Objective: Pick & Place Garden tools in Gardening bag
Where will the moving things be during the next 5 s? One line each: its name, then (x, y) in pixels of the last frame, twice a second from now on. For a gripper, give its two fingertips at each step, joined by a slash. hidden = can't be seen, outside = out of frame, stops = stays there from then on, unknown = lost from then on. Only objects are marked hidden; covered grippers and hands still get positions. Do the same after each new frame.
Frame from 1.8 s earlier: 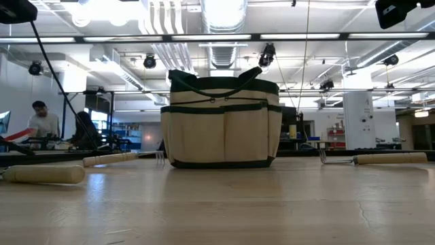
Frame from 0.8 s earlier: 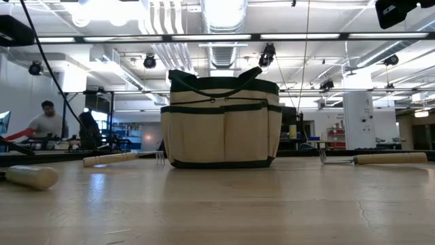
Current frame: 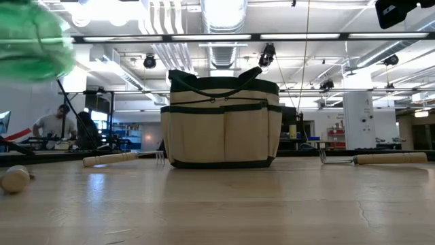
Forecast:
green spray bottle: (31, 35) (126, 13) (181, 2) (200, 4) (203, 19) (209, 22) (207, 30) (200, 44) (188, 69) (188, 80) (189, 89)
robot's left gripper: outside outside outside outside outside outside (176, 7)/(175, 5) (169, 27)/(168, 25) (165, 46)/(163, 44) (165, 56)/(163, 54) (164, 73)/(162, 71)

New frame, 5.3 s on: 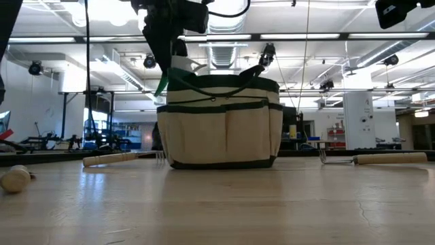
beige and green gardening bag: (220, 120) (227, 120) stops
robot's left gripper: (167, 77)/(165, 75) (172, 77)/(170, 75) (172, 79)/(169, 73) (174, 75)/(170, 65) (191, 43)/(188, 28) (190, 6)/outside outside outside (170, 2)/outside (155, 11)/outside (155, 12)/outside

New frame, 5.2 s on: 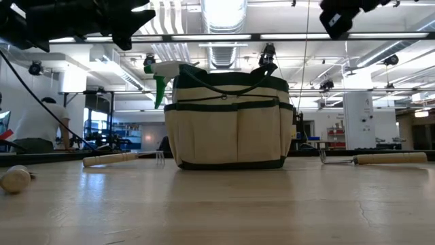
robot's left gripper: (155, 12)/outside (155, 12)/outside (155, 12)/outside (155, 14)/(149, 0) (156, 17)/(150, 3) (156, 17)/(150, 4) (156, 21)/(150, 8) stops
robot's right gripper: (322, 3)/(322, 3) outside outside outside outside outside outside outside outside outside outside

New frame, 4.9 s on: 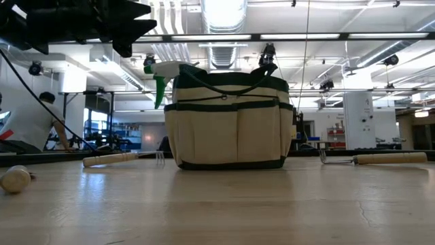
dark pruning shears: hidden (425, 135) (411, 100) (393, 61) (378, 33) (362, 6) (333, 2) (307, 4) (290, 4) (272, 8) (250, 25)
robot's right gripper: outside outside outside (410, 43)/(409, 45) outside outside outside outside outside outside (248, 3)/(247, 3)

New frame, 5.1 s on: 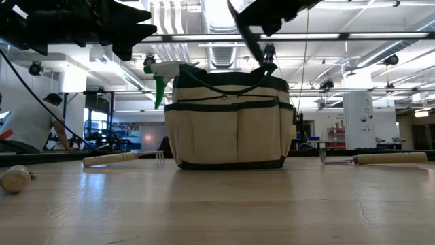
dark pruning shears: (244, 30) (234, 39) (230, 49) (234, 60) (241, 71) (232, 85) hidden hidden hidden hidden hidden
robot's left gripper: (157, 28)/(151, 15) (157, 28)/(151, 16) (157, 28)/(151, 16) (157, 28)/(151, 16) (157, 28)/(151, 16) (157, 29)/(151, 17) (157, 33)/(151, 21) (157, 35)/(151, 23) stops
robot's right gripper: (239, 18)/(238, 18) (223, 29)/(222, 30) (227, 48)/(227, 49) (233, 61)/(233, 61) (240, 73)/(240, 74) (238, 93)/(238, 94) (241, 87)/(240, 90) (249, 30)/(247, 38) outside/(283, 7) (291, 17)/(287, 24) (291, 20)/(288, 25)

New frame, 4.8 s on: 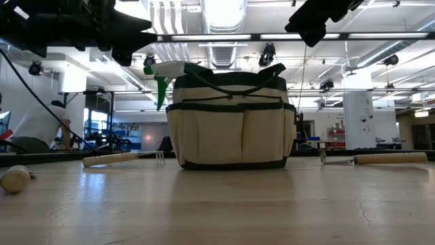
robot's left gripper: (157, 37)/(151, 25) (157, 37)/(151, 25) (157, 37)/(151, 25) (157, 37)/(151, 25) (157, 37)/(151, 25) (157, 37)/(151, 25) (157, 37)/(151, 25) (154, 24)/(145, 8) outside (84, 1)/outside outside
robot's right gripper: (290, 22)/(287, 28) (288, 16)/(286, 21) (291, 19)/(289, 23) (311, 29)/(309, 34) (297, 26)/(294, 31) (328, 72)/(327, 74) (336, 85)/(336, 89) stops

